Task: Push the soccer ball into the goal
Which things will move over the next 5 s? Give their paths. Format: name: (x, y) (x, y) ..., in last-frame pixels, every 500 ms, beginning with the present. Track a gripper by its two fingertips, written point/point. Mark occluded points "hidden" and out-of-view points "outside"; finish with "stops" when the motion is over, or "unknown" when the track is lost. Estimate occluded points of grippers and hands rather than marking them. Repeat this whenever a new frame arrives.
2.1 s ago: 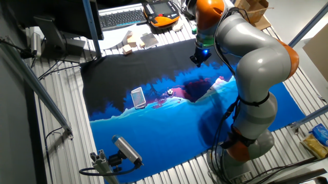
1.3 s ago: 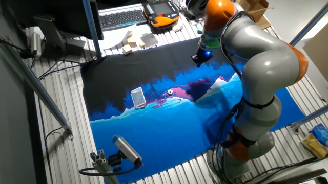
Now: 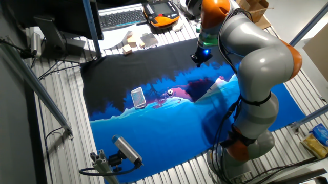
gripper: (197, 66)/(197, 66) (197, 67)/(197, 67) (192, 75)/(192, 75) (188, 81)/(188, 81) (186, 83)/(186, 83) (184, 87)/(184, 87) stops

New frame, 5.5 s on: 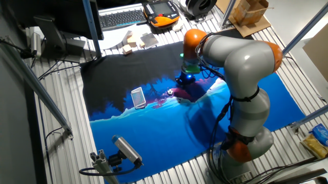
gripper: (182, 87)/(182, 87) (179, 89)/(179, 89) (176, 91)/(176, 91) (175, 91)/(175, 91) (174, 91)/(174, 91) (172, 92)/(172, 92) (172, 91)/(172, 91) (172, 91)/(172, 91) (171, 90)/(171, 90) (170, 90)/(170, 90) (168, 91)/(168, 91)

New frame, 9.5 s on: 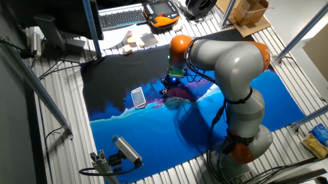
small black and white soccer ball: (164, 91) (164, 91) (162, 91) (161, 92) (159, 92) (157, 91) (156, 91) (156, 91) (156, 91) stops
gripper: (168, 88)/(168, 88) (167, 88)/(167, 88) (166, 88)/(166, 88) (164, 89)/(164, 89) (163, 90)/(163, 90) (161, 90)/(161, 90) (160, 90)/(160, 90) (160, 90)/(160, 90) (160, 89)/(160, 89) (159, 89)/(159, 89) (157, 90)/(157, 90)

